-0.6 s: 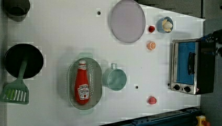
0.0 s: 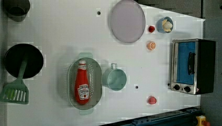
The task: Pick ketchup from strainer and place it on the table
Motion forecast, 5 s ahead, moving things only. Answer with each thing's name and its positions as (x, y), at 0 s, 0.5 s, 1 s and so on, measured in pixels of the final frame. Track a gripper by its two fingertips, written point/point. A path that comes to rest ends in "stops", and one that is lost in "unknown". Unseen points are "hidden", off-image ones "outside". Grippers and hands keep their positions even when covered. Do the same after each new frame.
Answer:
red ketchup bottle: (82, 84) (82, 84) (82, 84) (82, 84) (82, 84) (83, 84) (86, 84) (101, 79) (122, 67) (158, 52) (173, 60)
black robot gripper: outside outside (95, 87)/(103, 90) (89, 87)/(98, 89) (79, 86)/(88, 88) (75, 87)/(84, 88) (78, 86)/(88, 87) (92, 81)/(103, 83) (112, 70)/(125, 73) (150, 53)/(162, 55) (167, 60)/(179, 63)

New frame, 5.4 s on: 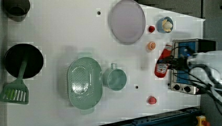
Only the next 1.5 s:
red ketchup bottle: (164, 61) (152, 64) (144, 66) (144, 66)
black robot gripper: (157, 62)/(168, 65) (147, 65)/(156, 67) (152, 62)/(162, 67) (169, 56)/(180, 65)

